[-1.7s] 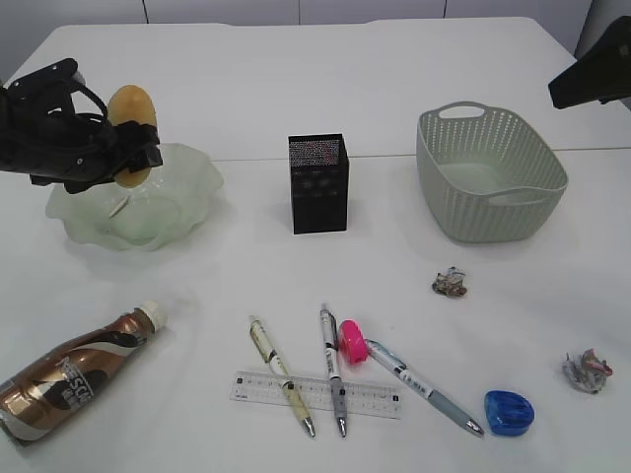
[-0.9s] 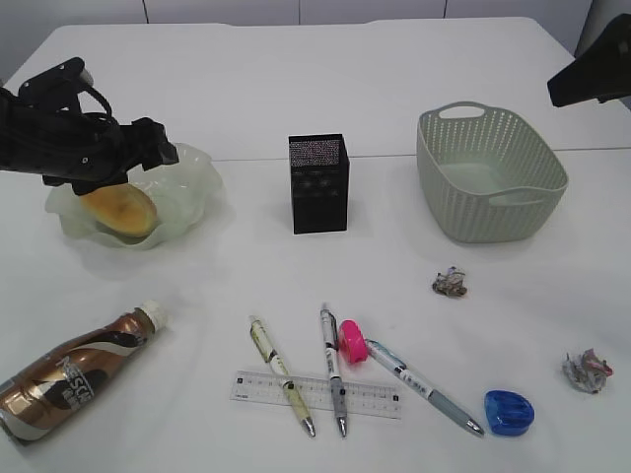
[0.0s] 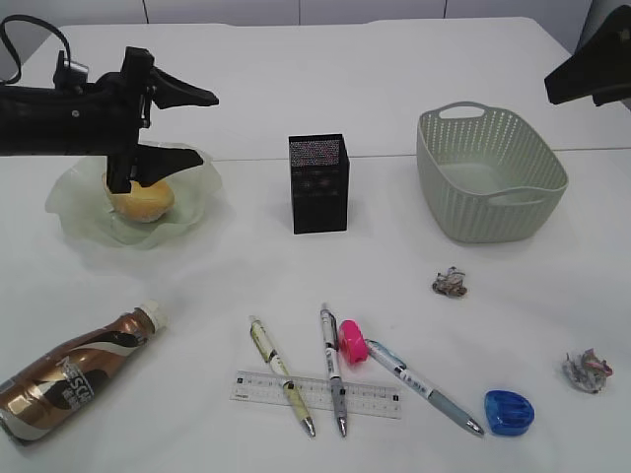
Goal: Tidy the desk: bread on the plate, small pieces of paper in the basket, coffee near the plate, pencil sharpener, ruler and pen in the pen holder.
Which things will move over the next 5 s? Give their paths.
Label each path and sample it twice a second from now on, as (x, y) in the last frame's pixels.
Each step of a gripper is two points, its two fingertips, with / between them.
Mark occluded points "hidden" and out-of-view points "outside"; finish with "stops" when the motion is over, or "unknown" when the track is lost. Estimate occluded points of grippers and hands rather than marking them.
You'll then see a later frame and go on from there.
robot's left gripper: (197, 154)/(208, 105) (193, 163)/(219, 124) (139, 145)/(185, 134) (151, 132)/(199, 133) (86, 141)/(142, 146) outside/(49, 205) outside/(1, 313) outside outside/(1, 311) outside/(8, 313) outside/(11, 314)
robot's right gripper: (558, 95)/(593, 100) (569, 124)/(606, 129) (593, 157)/outside (617, 163)/outside outside outside outside outside (605, 331)/outside (565, 355)/(617, 344) (564, 373)/(614, 360)

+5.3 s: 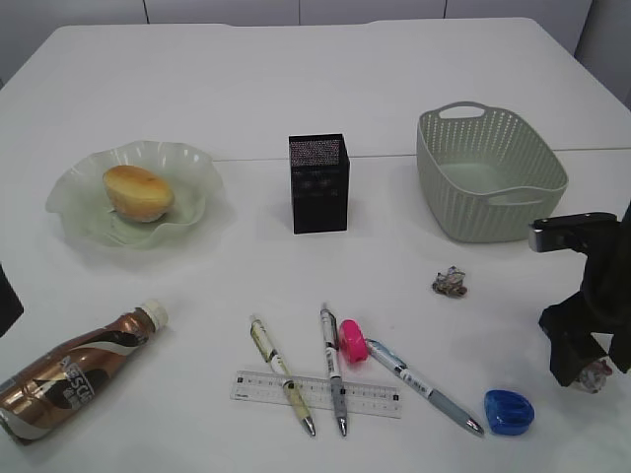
larger crumpled paper ball: (588, 371) (588, 371) (588, 371) (589, 373) (593, 361) (591, 266) (566, 158) (527, 118) (504, 139) (445, 156) (442, 163)
robot's right gripper: (561, 385)/(611, 372) (562, 389)/(610, 374) (559, 391)/(605, 376) (570, 381)/(588, 376) (585, 382)/(587, 381) (592, 294)/(594, 294) (570, 90)/(572, 90) (519, 117)/(520, 117) (494, 136)/(505, 135) (473, 135)/(519, 132) (479, 141)/(524, 140)

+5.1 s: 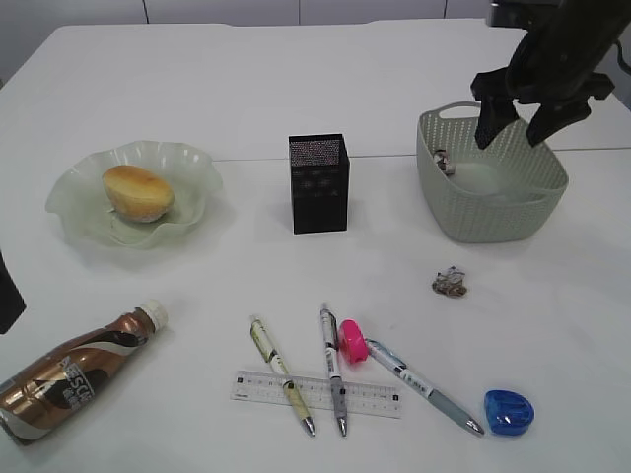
robot's left gripper: outside/(15, 311) outside/(17, 311) outside/(21, 312) outside/(25, 313) outside/(31, 314) outside/(32, 314) stops
robot's right gripper: (482, 145)/(527, 144) (466, 121)/(510, 126) (502, 88)/(558, 92) (461, 224)/(522, 227) (427, 230)/(479, 236) (433, 250)/(483, 251) (428, 261)/(475, 260) (429, 280)/(475, 279) (426, 272)/(472, 272) (426, 283)/(471, 283) (426, 288)/(471, 287)

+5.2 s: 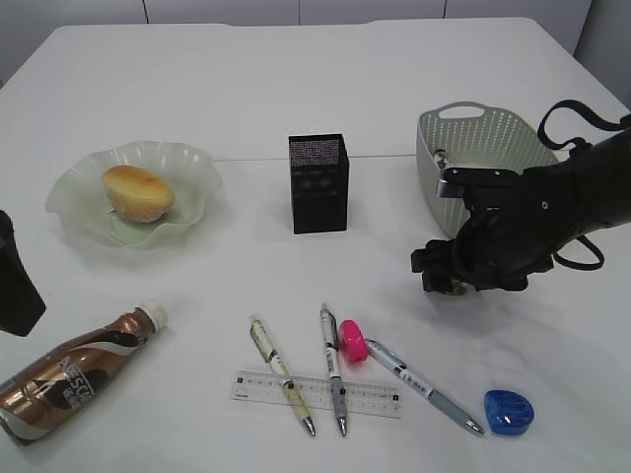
smaller crumpled paper ball: (450, 283) (451, 283) (449, 286) (460, 283) (471, 265) (475, 212) (482, 158) (500, 125) (507, 113) (502, 166) (499, 204)
robot's left gripper: outside/(37, 314) outside/(37, 314) outside/(37, 314) outside/(37, 314) outside/(37, 314) outside/(37, 314) outside/(39, 314) outside/(48, 315) outside/(53, 315) stops
robot's right gripper: (426, 288)/(471, 287) (438, 285)/(456, 284) (449, 289)/(449, 289) (459, 280)/(460, 280) (472, 271)/(473, 271) (481, 233)/(482, 233) (478, 104)/(479, 103) (499, 76)/(500, 76) (511, 114)/(512, 114) (509, 116)/(513, 116) (484, 118)/(521, 117)

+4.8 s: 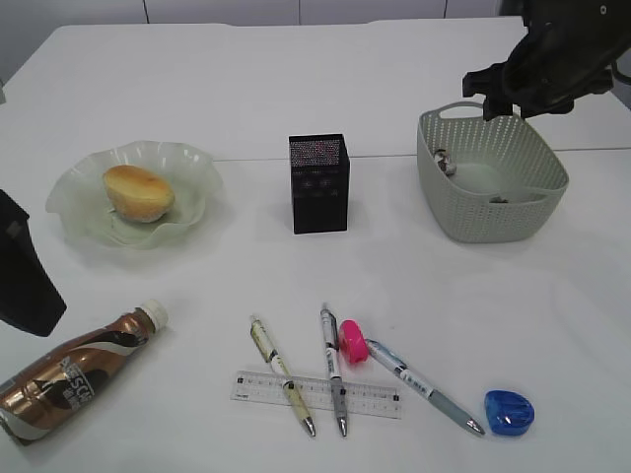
robot's left gripper: (3, 318)/(58, 314) (3, 318)/(58, 314) outside/(34, 313) outside/(34, 335) outside/(57, 327) (34, 293)/(86, 315) (50, 301)/(95, 328) (68, 328)/(116, 353) (66, 335)/(112, 362) (69, 355)/(112, 383) (72, 366)/(109, 391)
robot's right gripper: (487, 117)/(522, 116) (492, 116)/(532, 116) (529, 131)/(576, 133) (524, 121)/(570, 125) outside outside/(375, 8) outside outside outside outside outside

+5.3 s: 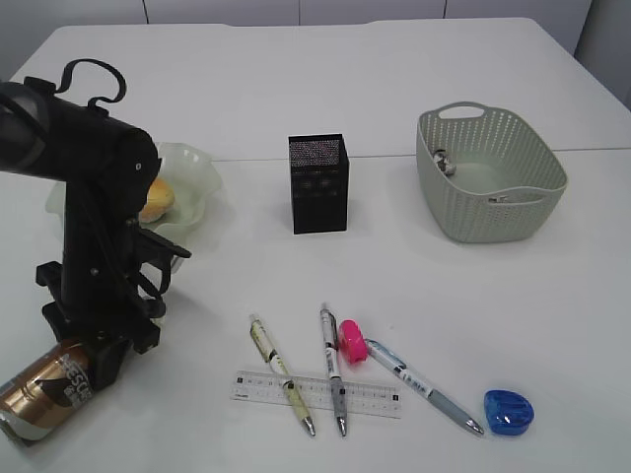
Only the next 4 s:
brown Nescafe coffee bottle: (77, 371) (76, 318) (68, 268) (40, 233) (37, 233) (54, 240) (87, 253) (101, 258) (101, 258)
robot's left gripper: (80, 369)/(102, 384) (107, 323)/(130, 334) (80, 249)/(108, 258) (15, 197)/(45, 193) (25, 208)/(55, 205) (64, 265)/(92, 264) (95, 249)/(121, 248) (95, 253)/(127, 252) (90, 252)/(133, 251)

